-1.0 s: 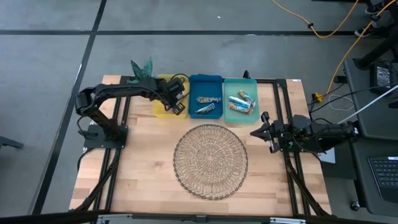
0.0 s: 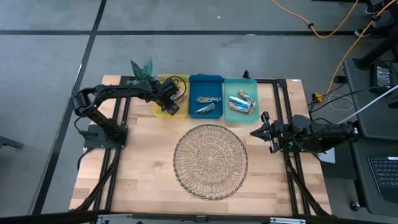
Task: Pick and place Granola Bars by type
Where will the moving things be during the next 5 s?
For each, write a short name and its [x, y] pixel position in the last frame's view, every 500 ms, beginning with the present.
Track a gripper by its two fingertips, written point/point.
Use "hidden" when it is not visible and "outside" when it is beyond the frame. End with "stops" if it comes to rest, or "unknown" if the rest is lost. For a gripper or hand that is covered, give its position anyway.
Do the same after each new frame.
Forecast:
robot's left gripper: [168, 102]/[171, 105] [172, 96]/[177, 101] [168, 109]/[169, 115] [156, 114]/[155, 119] [159, 125]/[158, 131] stops

